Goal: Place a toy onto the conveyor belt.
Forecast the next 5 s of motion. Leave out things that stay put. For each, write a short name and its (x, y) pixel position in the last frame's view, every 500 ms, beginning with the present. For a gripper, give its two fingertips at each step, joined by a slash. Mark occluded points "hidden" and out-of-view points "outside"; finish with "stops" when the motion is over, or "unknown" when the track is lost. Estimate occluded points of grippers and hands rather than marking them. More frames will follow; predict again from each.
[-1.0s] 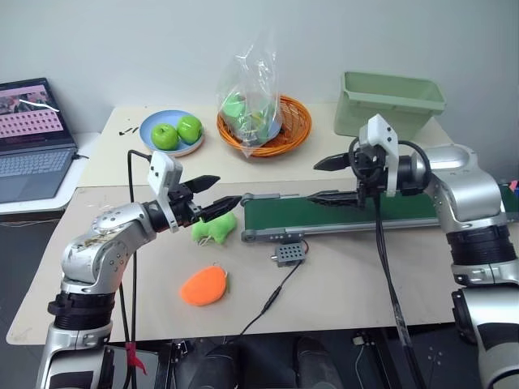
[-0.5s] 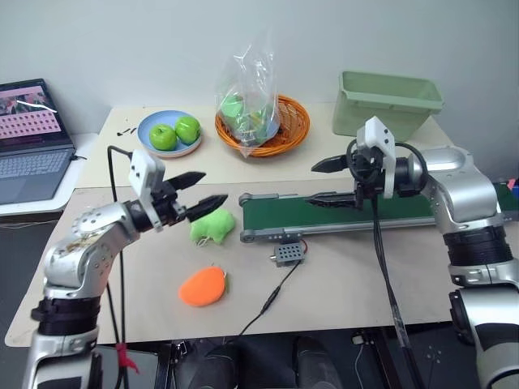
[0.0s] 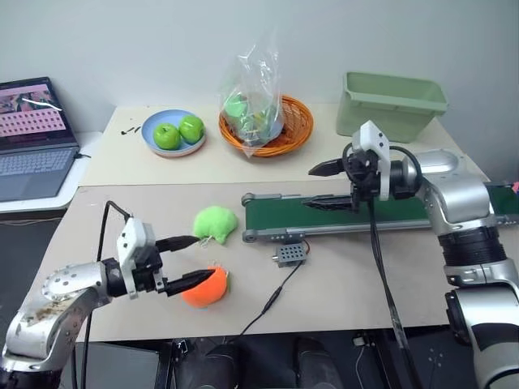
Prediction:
orange plush mango toy: (204, 286) (204, 286) (204, 286) (204, 286) (202, 275) (199, 258) (189, 222) (194, 229) (200, 229) (223, 202) (251, 199)
left gripper: (200, 238)/(216, 271) (180, 254)/(198, 275) (171, 289)/(179, 279) (181, 297)/(186, 282) (184, 286)/(189, 274) (184, 267)/(187, 261) (177, 235)/(178, 229) (182, 243)/(184, 235) (190, 242)/(192, 233) (213, 214)/(216, 205) (239, 208)/(243, 200)
right gripper: (308, 173)/(301, 203) (309, 178)/(303, 207) (307, 180)/(302, 208) (310, 179)/(304, 208) (312, 178)/(306, 207) (314, 178)/(308, 207) (314, 180)/(307, 209) (312, 181)/(305, 209) (311, 182)/(305, 210) (325, 180)/(316, 209) (333, 185)/(323, 214)

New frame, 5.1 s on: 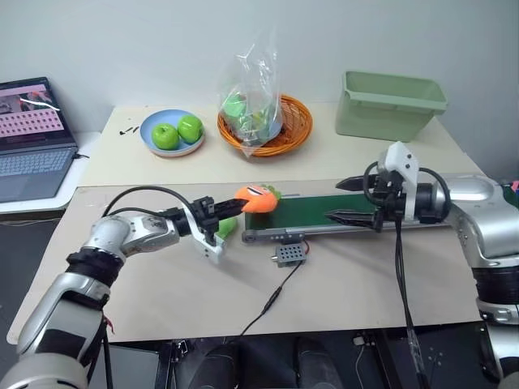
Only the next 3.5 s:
orange plush mango toy: (256, 199) (280, 206) (308, 209) (351, 206) (394, 203) (437, 201) (479, 198) (504, 196)
left gripper: (245, 207)/(249, 200) (250, 198)/(252, 211) (251, 187)/(255, 221) (236, 188)/(251, 220) (215, 180)/(234, 206) (216, 177)/(235, 200) (219, 172)/(239, 193) (220, 169)/(240, 190)
right gripper: (335, 186)/(324, 215) (337, 185)/(326, 214) (339, 183)/(328, 212) (335, 175)/(325, 204) (327, 165)/(318, 195) stops

